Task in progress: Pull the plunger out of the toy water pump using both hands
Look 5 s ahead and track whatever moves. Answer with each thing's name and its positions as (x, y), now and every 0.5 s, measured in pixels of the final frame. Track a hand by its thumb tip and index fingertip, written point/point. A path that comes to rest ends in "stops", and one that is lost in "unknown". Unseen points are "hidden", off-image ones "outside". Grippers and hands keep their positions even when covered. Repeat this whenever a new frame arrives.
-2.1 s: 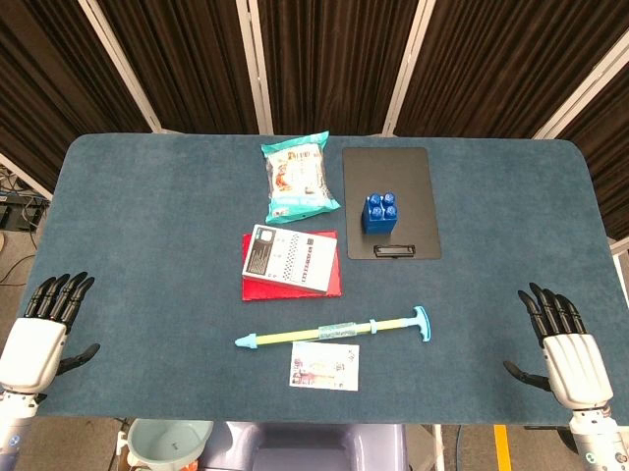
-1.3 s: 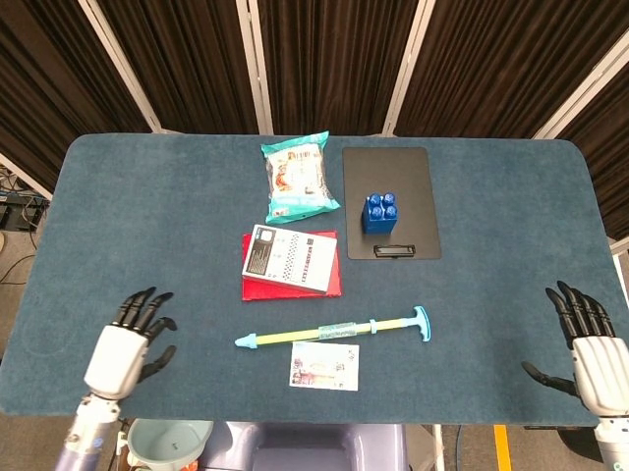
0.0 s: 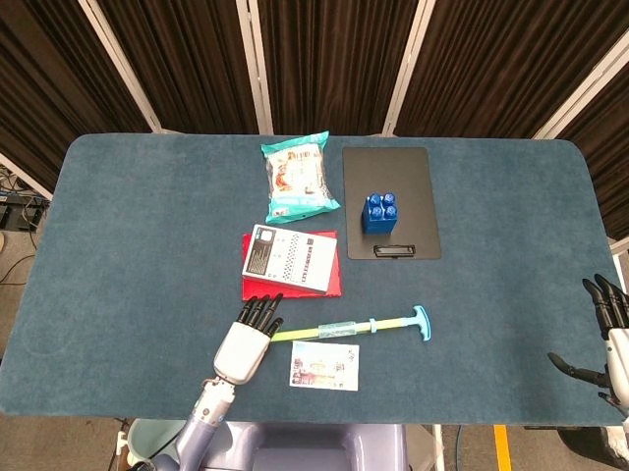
blue and yellow toy water pump: (334, 331) (331, 326) (326, 337) (327, 337) (334, 339) (345, 346) (351, 352) stops
left robot hand: (263, 345)/(282, 320) (255, 339)/(268, 314) (251, 334)/(263, 312) (252, 327)/(261, 307) (258, 328)/(269, 308) (268, 335)/(278, 315) (273, 341)/(284, 321) (275, 342)/(286, 323) (276, 341)/(288, 322) (276, 339)/(288, 319) (275, 334)/(285, 314)
right robot hand: (548, 353)/(583, 280) (545, 352)/(579, 279) (541, 355)/(574, 281) (527, 362)/(549, 293) (485, 384)/(493, 339) (448, 387)/(454, 352) (430, 392)/(435, 358) (422, 393)/(427, 361) (420, 388)/(424, 365) (419, 385)/(422, 369) (420, 382)/(423, 367)

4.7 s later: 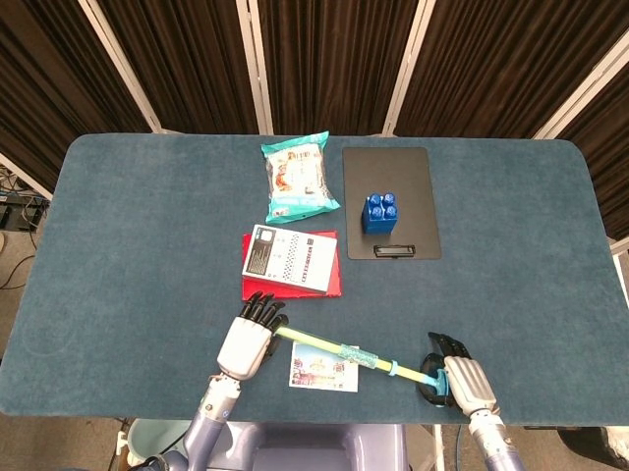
blue and yellow toy water pump: (354, 354) (352, 348) (352, 342) (355, 335) (360, 329) (368, 322) (374, 318) (378, 316) (380, 315) stops
left robot hand: (276, 339)/(288, 318) (273, 331)/(283, 312) (270, 324)/(276, 306) (261, 320)/(268, 302) (255, 319)/(261, 300) (250, 318)/(256, 299) (248, 321)/(254, 301) (246, 324)/(252, 302) (244, 326)/(250, 305) (242, 329)/(248, 308) (244, 331)/(249, 311)
right robot hand: (419, 385)/(422, 370) (420, 380)/(423, 364) (424, 374)/(427, 357) (437, 362)/(441, 343) (452, 352)/(456, 334) (470, 342)/(475, 323) (485, 332)/(491, 314) (495, 326)/(500, 309) (502, 322)/(508, 305) (510, 320)/(516, 302) (512, 322)/(518, 305)

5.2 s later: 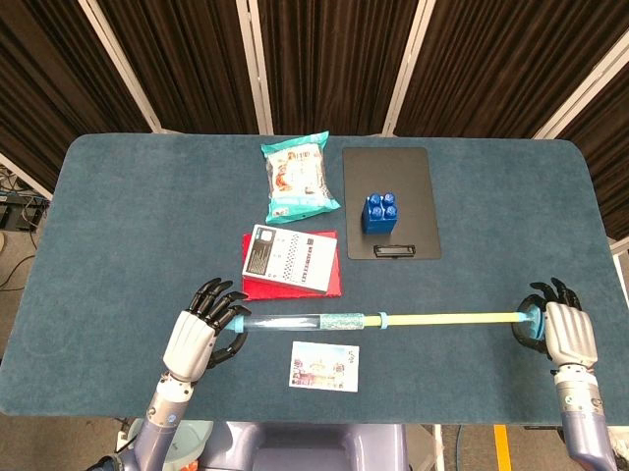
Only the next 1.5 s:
left robot hand: (245, 333)/(251, 313) (234, 343)/(234, 322) (214, 343)/(215, 304) (166, 345)/(165, 290)
right robot hand: (512, 325)/(518, 308) (502, 344)/(505, 324) (490, 363)/(505, 302) (522, 355)/(554, 284)

